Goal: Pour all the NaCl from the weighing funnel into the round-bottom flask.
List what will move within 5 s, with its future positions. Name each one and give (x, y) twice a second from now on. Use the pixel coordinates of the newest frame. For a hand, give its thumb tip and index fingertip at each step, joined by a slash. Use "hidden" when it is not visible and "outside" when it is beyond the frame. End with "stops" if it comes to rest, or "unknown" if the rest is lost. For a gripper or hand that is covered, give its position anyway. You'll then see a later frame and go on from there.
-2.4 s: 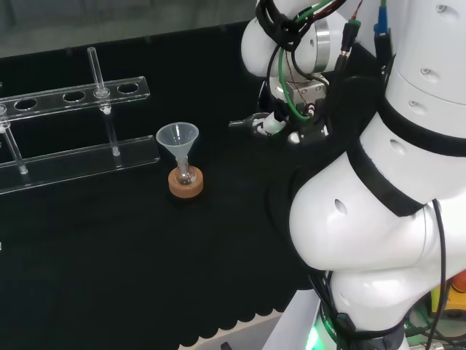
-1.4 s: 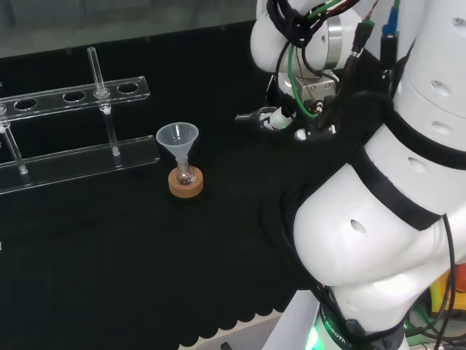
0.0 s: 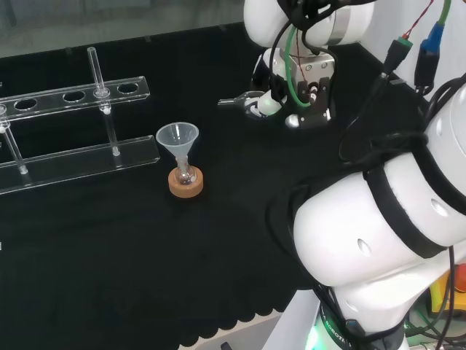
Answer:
glass weighing funnel: (243, 103) (233, 104) (224, 105) (216, 107) (209, 110) (207, 110) (209, 112) (210, 115) (210, 113) (209, 108) (209, 106)
white NaCl powder: (250, 105) (240, 105) (230, 106) (223, 108) (216, 111) (213, 111) (216, 112) (215, 115) (213, 114) (212, 110) (212, 108)
robot hand: (252, 111)/(252, 95) (242, 111)/(241, 96) (233, 112)/(232, 97) (227, 114)/(224, 99) (220, 116)/(217, 101) (218, 117)/(215, 102) (220, 119)/(216, 103) (220, 120)/(214, 105) (220, 118)/(213, 103) (220, 113)/(212, 98) (221, 111)/(212, 96)

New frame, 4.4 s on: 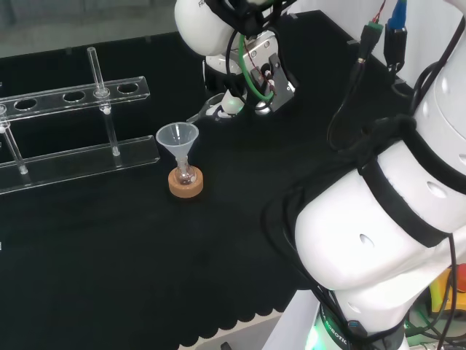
glass weighing funnel: (209, 109) (209, 106) (210, 106) (208, 105) (206, 105) (205, 105) (205, 105) (204, 103) (203, 101) stops
white NaCl powder: (212, 110) (212, 109) (213, 108) (209, 109) (205, 111) (196, 145) (186, 179) stops
robot hand: (220, 114)/(212, 98) (221, 112)/(212, 96) (222, 111)/(212, 96) (220, 111)/(209, 96) (218, 111)/(207, 96) (218, 111)/(206, 96) (218, 111)/(205, 95) (217, 109)/(204, 94) stops

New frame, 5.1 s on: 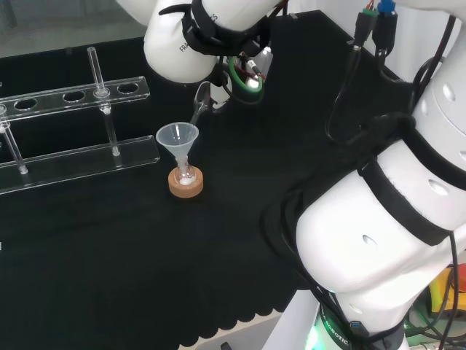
glass weighing funnel: (201, 101) (200, 100) (199, 101) (198, 102) (197, 99) (193, 94) (185, 89) (185, 84) (187, 78) (190, 63) (193, 52)
robot hand: (215, 106)/(201, 93) (214, 105)/(199, 93) (213, 106)/(198, 95) (213, 106)/(198, 95) (211, 101)/(196, 92) (207, 95)/(192, 86) (200, 89)/(184, 81) (200, 85)/(184, 75) (202, 81)/(186, 69) (204, 70)/(190, 54) (206, 61)/(194, 42)

